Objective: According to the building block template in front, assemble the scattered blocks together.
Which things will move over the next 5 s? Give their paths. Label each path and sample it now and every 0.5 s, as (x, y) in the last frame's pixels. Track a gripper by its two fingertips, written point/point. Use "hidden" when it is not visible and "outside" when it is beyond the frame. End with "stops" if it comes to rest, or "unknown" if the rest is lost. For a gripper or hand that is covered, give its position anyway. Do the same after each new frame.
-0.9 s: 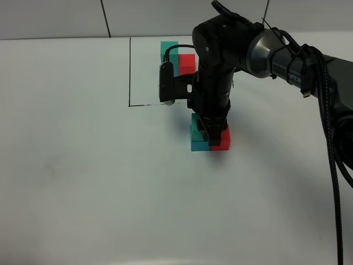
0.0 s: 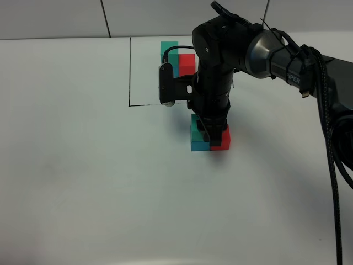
black robot gripper: (206, 140)/(205, 122) (205, 139)/(204, 122) (205, 139)/(204, 121) (204, 139)/(203, 121) (204, 141)/(203, 123) (205, 142)/(204, 122) (214, 144)/(212, 114) (242, 130)/(240, 103) (269, 116)/(268, 92) (284, 108)/(283, 86) outside

